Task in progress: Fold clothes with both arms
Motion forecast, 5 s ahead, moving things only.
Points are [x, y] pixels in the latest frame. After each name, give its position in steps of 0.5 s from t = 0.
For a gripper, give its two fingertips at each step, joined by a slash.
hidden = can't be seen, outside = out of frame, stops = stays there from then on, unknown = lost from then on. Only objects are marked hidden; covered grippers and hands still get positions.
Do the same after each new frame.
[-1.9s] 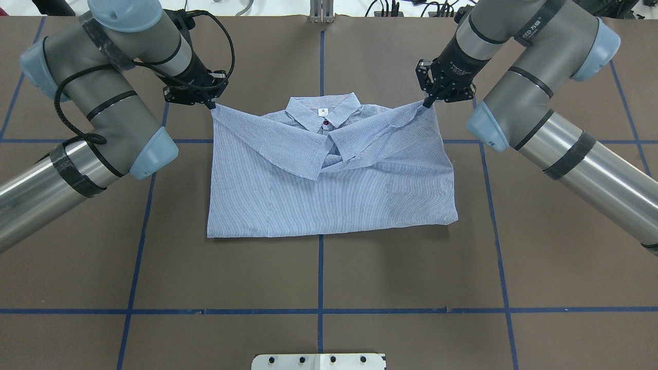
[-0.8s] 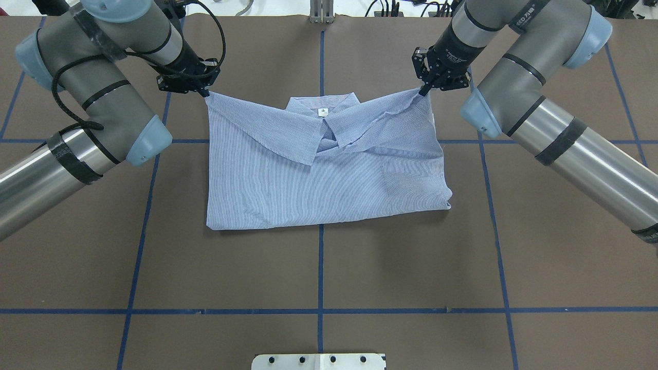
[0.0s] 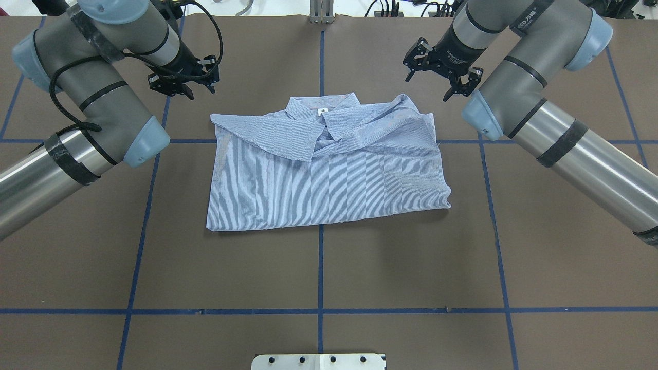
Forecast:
light blue striped shirt: [327, 166] [327, 166] [327, 166] [327, 166] [327, 166] [327, 166] [345, 184] [376, 219] [411, 260] stops
robot's left gripper: [193, 95]/[212, 90] [184, 93]/[222, 82] [186, 92]/[224, 80] [186, 91]/[224, 79] [185, 92]/[223, 80] [184, 93]/[221, 81] [183, 92]/[221, 80] [184, 91]/[221, 77] [186, 92]/[223, 78] [202, 140]/[240, 129] [243, 225]/[282, 214]
robot's right gripper: [409, 81]/[442, 98] [410, 112]/[445, 127] [416, 175]/[452, 186] [428, 193]/[464, 203] [430, 201]/[455, 208] [438, 205]/[439, 205] [456, 227]/[456, 227] [496, 292]/[496, 292] [515, 363]/[515, 363] [496, 354]/[520, 355] [473, 264]/[509, 271]

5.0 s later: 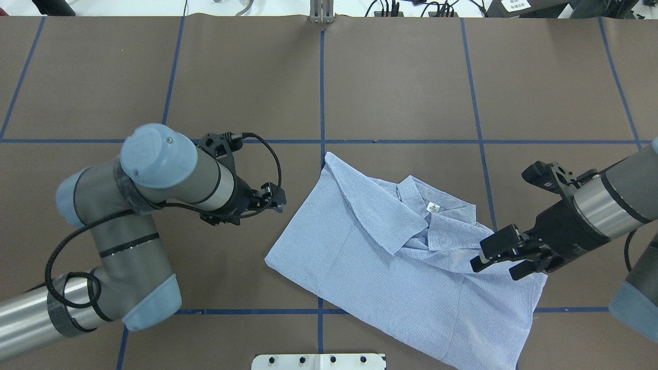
light blue striped shirt: [414, 264] [414, 264] [414, 264] [414, 264] [414, 264] [406, 253] [380, 230] [348, 190] [331, 167] stops
robot's left gripper: [241, 219]/[279, 208] [258, 254]/[293, 244] [259, 258]/[290, 249] [266, 263]/[290, 257] [282, 263]/[283, 263] [279, 231]/[280, 231] [281, 148]/[282, 148] [267, 90]/[267, 89] [261, 70]/[262, 69] [246, 72]/[266, 67] [205, 93]/[239, 87]
robot's right gripper: [473, 269]/[509, 276] [469, 239]/[504, 248] [468, 236]/[503, 245] [469, 237]/[504, 246] [472, 231]/[507, 241] [478, 221]/[512, 232] [481, 210]/[515, 223] [474, 198]/[507, 210] [463, 184]/[496, 196] [451, 177]/[486, 187] [419, 197]/[456, 205]

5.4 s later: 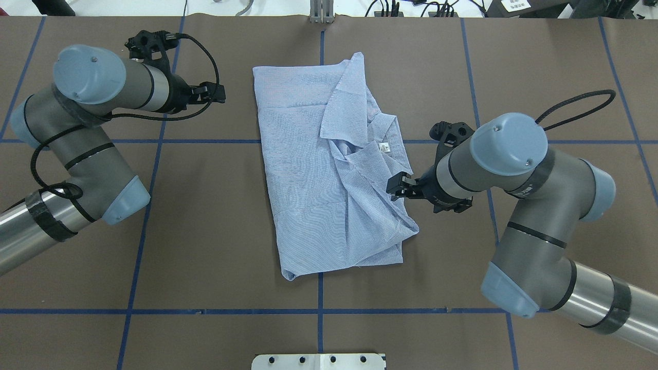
robot's right gripper: [395, 197]/[434, 208] [387, 207]/[423, 216] [382, 209]/[408, 216] [386, 216]/[408, 222] [392, 221]/[401, 223] [397, 222]/[397, 222] [399, 224]/[399, 224] [403, 226]/[403, 226] [406, 227]/[406, 227] [419, 231]/[419, 231] [424, 235]/[424, 235]

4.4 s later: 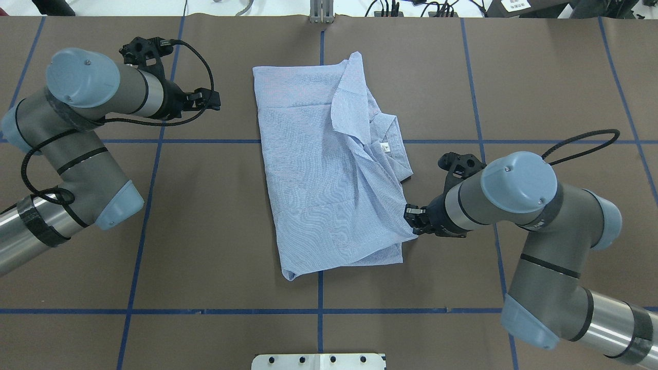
robot's right gripper: [416, 230]/[416, 230] [425, 234]/[425, 234] [417, 233]/[418, 233] [394, 190]/[415, 203] [353, 165]/[392, 175] [321, 173]/[359, 177] [318, 180]/[355, 181] [332, 175]/[368, 175] [367, 154]/[403, 155] [409, 144]/[446, 144] [419, 127]/[458, 124]

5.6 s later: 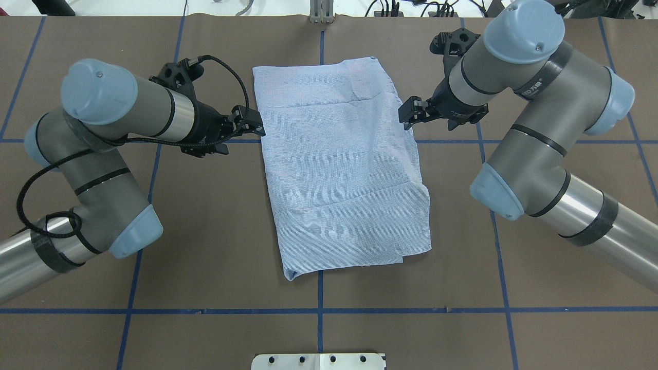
robot's left gripper: [230, 151]/[264, 134] [269, 222]/[303, 202] [279, 260]/[311, 240] [280, 271]/[310, 254] [284, 272]/[307, 258] [284, 269]/[303, 259] [289, 267]/[301, 261] [292, 255]/[293, 255] [292, 250]/[293, 250] stops
robot's right gripper: [407, 126]/[447, 126] [405, 126]/[446, 128] [405, 125]/[446, 128] [408, 123]/[449, 126] [411, 120]/[452, 124] [414, 119]/[455, 123] [416, 119]/[457, 123] [412, 128]/[453, 137] [382, 173]/[421, 191] [375, 214]/[411, 235] [381, 222]/[415, 244]

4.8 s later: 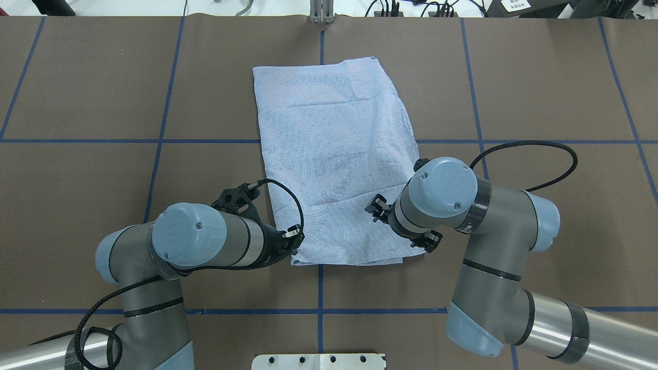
light blue striped shirt: [338, 165] [338, 165] [338, 165] [338, 165] [338, 165] [338, 165] [339, 166] [341, 167] [342, 168] [344, 173] [340, 199]
robot's left gripper: [293, 250]/[294, 249] [293, 249]/[294, 249] [293, 248]/[294, 248] [293, 248]/[294, 247] [292, 248]/[293, 248] [292, 248]/[293, 248] [292, 248]/[293, 248] [292, 248]/[293, 247] [292, 247]/[293, 246] [297, 250]/[298, 250] [297, 278]/[298, 278]
robot's right gripper: [378, 219]/[412, 242] [387, 228]/[420, 251] [387, 239]/[421, 261] [388, 242]/[422, 263] [388, 242]/[421, 263] [390, 243]/[421, 263] [394, 247]/[414, 260] [398, 248]/[411, 256] [404, 251]/[404, 251] [404, 253]/[404, 253] [403, 285]/[404, 286]

